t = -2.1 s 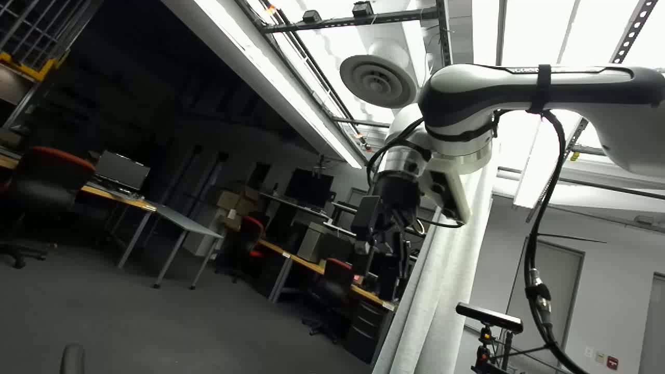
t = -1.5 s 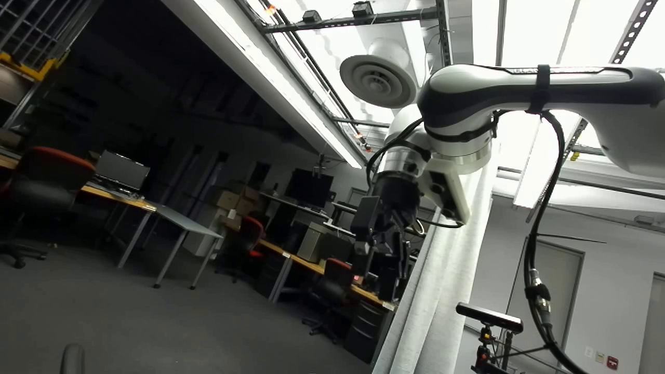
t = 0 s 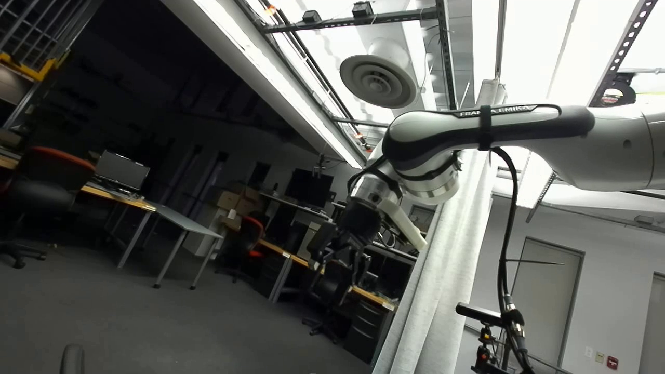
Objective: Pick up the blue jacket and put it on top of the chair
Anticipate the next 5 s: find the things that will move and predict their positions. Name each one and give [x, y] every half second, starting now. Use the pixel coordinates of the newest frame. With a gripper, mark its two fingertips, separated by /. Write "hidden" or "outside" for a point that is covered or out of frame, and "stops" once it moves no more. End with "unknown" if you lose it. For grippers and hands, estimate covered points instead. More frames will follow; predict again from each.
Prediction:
gripper: [336, 302]/[308, 287] [333, 307]/[305, 294] [318, 346]/[288, 350] [273, 356]/[243, 366] [255, 359]/[223, 369] outside outside outside outside outside outside

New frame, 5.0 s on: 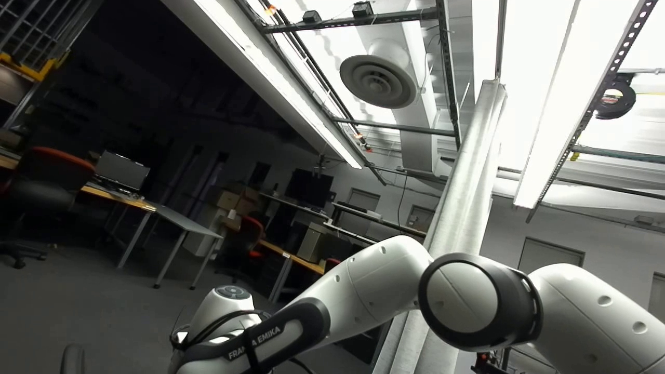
blue denim jacket: hidden hidden hidden hidden [154, 348] [146, 314] [142, 270] [126, 295] [108, 330] [91, 363] [80, 359]
gripper: outside outside outside outside [179, 313]/[178, 314] [187, 242]/[186, 242] [184, 164]/[183, 163] [152, 85]/[151, 83] [77, 143]/[75, 142] [100, 212]/[84, 210] [134, 200]/[111, 194]

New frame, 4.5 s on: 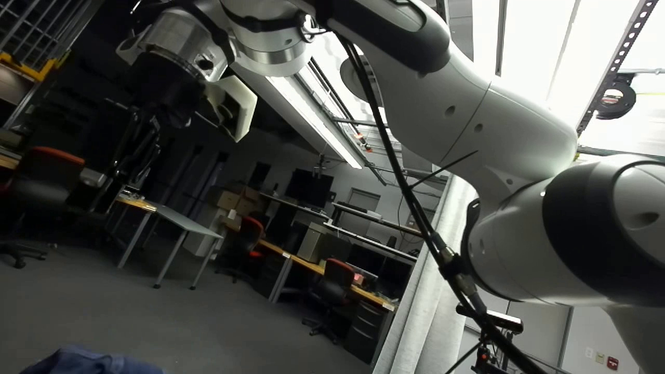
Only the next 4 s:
blue denim jacket: [91, 364] [81, 359] [70, 355] stops
gripper: [98, 212]/[83, 209] [132, 202]/[109, 196] [172, 191]/[161, 184] [172, 194]/[161, 187] [172, 194]/[162, 187] [166, 180]/[145, 180] [170, 201]/[144, 208] [163, 217]/[135, 229] [165, 216]/[138, 228]

